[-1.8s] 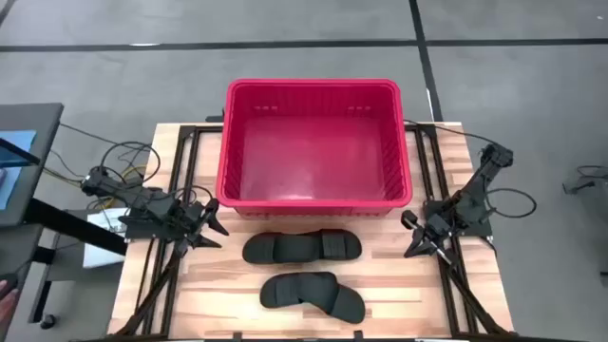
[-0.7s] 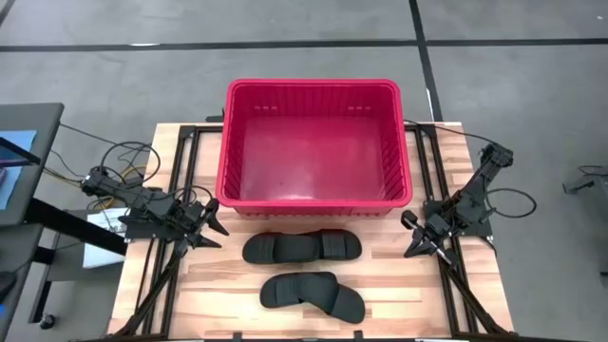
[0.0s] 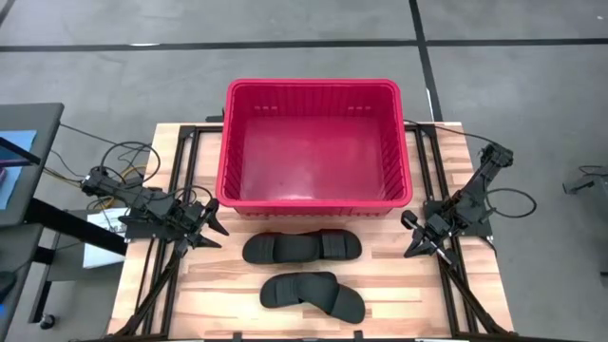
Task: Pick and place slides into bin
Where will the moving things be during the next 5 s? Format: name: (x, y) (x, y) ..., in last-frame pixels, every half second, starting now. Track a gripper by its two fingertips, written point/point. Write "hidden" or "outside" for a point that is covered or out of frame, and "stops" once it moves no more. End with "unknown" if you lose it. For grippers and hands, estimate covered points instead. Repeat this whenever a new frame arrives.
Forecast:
robot's left gripper: (229, 237)/(222, 248) (229, 237)/(222, 248) (229, 237)/(222, 248) (233, 227)/(229, 234) (231, 232)/(228, 235) (213, 226)/(201, 228) (198, 210)/(185, 222) (204, 213)/(195, 227) (217, 230)/(209, 245) (222, 238)/(214, 251) (232, 242)/(222, 251)

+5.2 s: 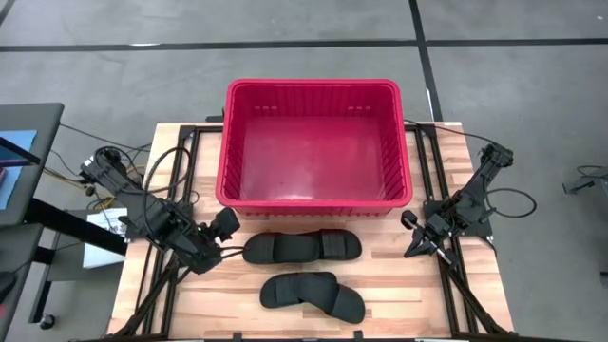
robot's left gripper: (230, 238)/(219, 245) (241, 248)/(231, 256) (260, 252)/(251, 255) (278, 252)/(269, 253) (269, 251)/(259, 252) (271, 253)/(261, 253) (279, 248)/(270, 248) (263, 248)/(253, 249) (260, 253)/(250, 255) (263, 252)/(254, 254) (263, 249)/(254, 251)

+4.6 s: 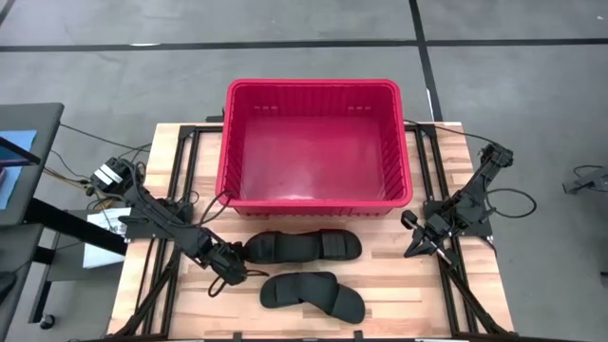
black slide sandal: (282, 247) (283, 245) (284, 244) (288, 243) (295, 243) (299, 243) (299, 236) (301, 227) (297, 176) (281, 116) (272, 102)
black slide sandal: (323, 245) (324, 246) (324, 247) (328, 248) (334, 247) stops
robot's left gripper: (263, 252)/(254, 254) (264, 248)/(255, 250) (266, 243)/(258, 246) (270, 241)/(263, 245) (277, 239)/(273, 243) (278, 242)/(277, 242) (277, 239)/(277, 239) (276, 223)/(276, 223) (269, 173)/(269, 173) (252, 113)/(252, 113) (257, 113)/(257, 113)

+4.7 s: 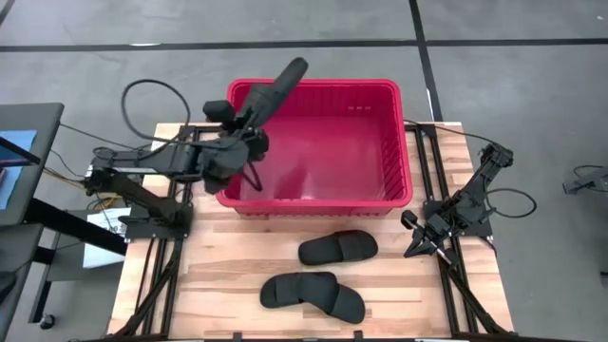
black slide sandal: (274, 95) (271, 106) (269, 118) (267, 129) (264, 134) (263, 138) (262, 141) (261, 144) (260, 146) stops
robot's left gripper: (249, 106)/(249, 106) (260, 116)/(260, 116) (271, 140)/(271, 140) (242, 134)/(242, 134) (243, 130)/(243, 130) (249, 135)/(249, 135) (254, 138)/(254, 138) (248, 131)/(248, 131) (248, 130)/(248, 130) (250, 131)/(250, 131) (253, 134)/(253, 134)

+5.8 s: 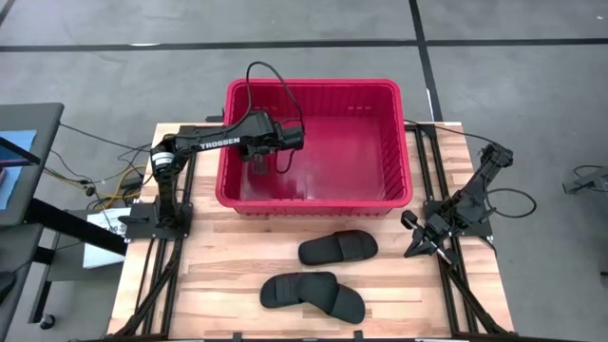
black slide sandal: (261, 152) (261, 154) (260, 157) (269, 167) stops
robot's left gripper: (253, 141)/(253, 143) (255, 147)/(256, 148) (258, 154)/(258, 156) (262, 161)/(262, 162) (266, 159)/(266, 160) (294, 158)/(294, 159) (290, 163)/(290, 164) (238, 234)/(237, 235) (232, 229)/(231, 230) (232, 224)/(231, 226) (237, 223)/(236, 225)

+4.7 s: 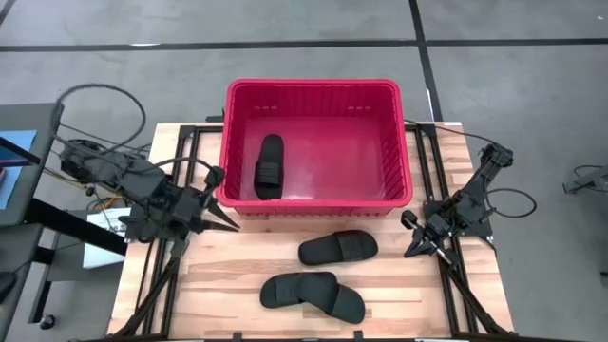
robot's left gripper: (240, 229)/(239, 231) (234, 219)/(233, 221) (240, 201)/(240, 202) (240, 201)/(240, 203) (243, 199)/(243, 200) (246, 199)/(246, 200) (249, 203)/(248, 204) (240, 212)/(240, 214) (232, 209)/(232, 211) (234, 216)/(233, 217) (234, 216)/(233, 217)
robot's right gripper: (404, 256)/(404, 256) (402, 253)/(402, 253) (405, 251)/(405, 251) (417, 230)/(417, 230) (435, 217)/(435, 217) (409, 222)/(409, 222) (405, 248)/(405, 248) (387, 248)/(387, 248) (373, 250)/(377, 247) (371, 258)/(382, 254) (375, 250)/(388, 247)

